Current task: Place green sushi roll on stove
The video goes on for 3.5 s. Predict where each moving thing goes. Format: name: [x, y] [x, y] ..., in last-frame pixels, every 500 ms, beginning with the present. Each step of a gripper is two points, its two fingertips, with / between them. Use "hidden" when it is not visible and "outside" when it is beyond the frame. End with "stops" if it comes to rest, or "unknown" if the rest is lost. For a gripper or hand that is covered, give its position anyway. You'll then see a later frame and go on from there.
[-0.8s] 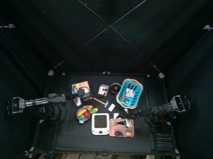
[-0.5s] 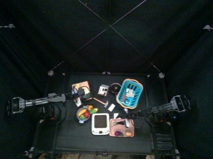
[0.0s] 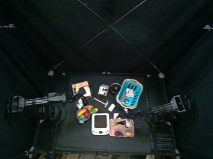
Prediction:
left gripper: [92, 103]/[90, 99] [92, 102]/[88, 100] [94, 106]/[90, 104] [97, 112]/[93, 110] [100, 117]/[96, 116] [102, 118]/[97, 117] [103, 118]/[97, 117] [104, 118]/[95, 116]

